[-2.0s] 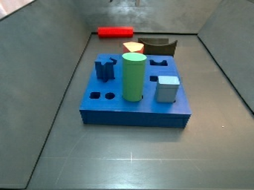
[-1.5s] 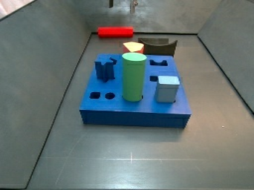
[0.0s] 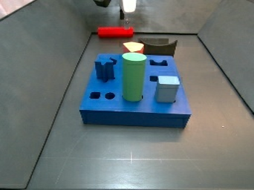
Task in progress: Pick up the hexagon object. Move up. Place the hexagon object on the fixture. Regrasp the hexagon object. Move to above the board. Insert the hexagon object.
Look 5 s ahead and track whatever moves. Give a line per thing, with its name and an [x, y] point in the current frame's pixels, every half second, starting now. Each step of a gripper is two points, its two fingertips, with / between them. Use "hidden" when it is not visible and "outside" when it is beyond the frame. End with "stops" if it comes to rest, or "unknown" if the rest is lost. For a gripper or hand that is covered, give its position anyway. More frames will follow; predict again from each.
red hexagonal peg: [115, 32] [115, 32] [115, 32] [115, 33] [115, 34] [114, 36] [113, 36] [112, 33] [112, 25] [112, 16] [111, 7]
gripper: [127, 29]/[124, 21] [125, 33]/[125, 24] [124, 37]/[125, 28] [124, 40]/[125, 32] [124, 45]/[125, 37] [124, 43]/[125, 39] [124, 43]/[125, 39] [123, 41]/[124, 38] [123, 31]/[123, 28] [124, 23]/[124, 20] [124, 11]/[124, 9]

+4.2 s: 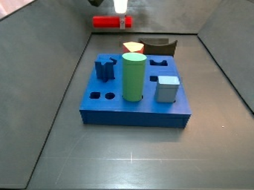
red hexagonal peg: [112, 22] [112, 12] [111, 3] hidden hidden [126, 0] [139, 0] [154, 1] [157, 0] [157, 4] [159, 17]
gripper: [123, 29]/[124, 26] [124, 19]/[124, 16] [124, 6]/[124, 4] outside outside outside outside [166, 1]/[154, 3] [165, 2]/[153, 3] [163, 10]/[152, 10] [162, 28]/[152, 28]

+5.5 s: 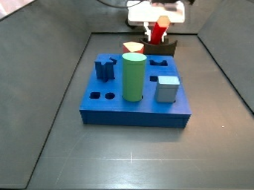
red hexagonal peg: [160, 31] [161, 34] [162, 36] stops
gripper: [162, 43]/[152, 43] [169, 42]/[147, 42] [172, 28]/[149, 28] [177, 15]/[151, 14] outside outside outside outside outside outside outside

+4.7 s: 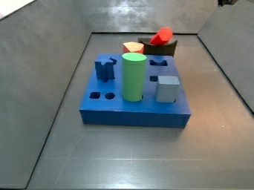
red hexagonal peg: [162, 36] [162, 36] [162, 36] [162, 36] [162, 36] [162, 36] [162, 36] [162, 36] [162, 36] [162, 32] [163, 21]
gripper: outside outside outside outside outside outside outside [176, 17]/[149, 17] [174, 32]/[149, 32] [166, 40]/[155, 40] [170, 25]/[158, 25]

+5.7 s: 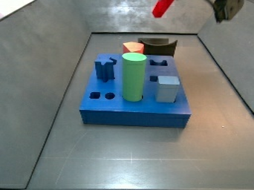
red hexagonal peg: [164, 5] [157, 3] [151, 1] [138, 4] [125, 8] [118, 11] [109, 13] [103, 16] [106, 27] [108, 35] [109, 37]
gripper: outside outside outside outside outside outside outside outside [114, 15]/[101, 12] [115, 25]/[104, 21] [115, 24]/[104, 21]

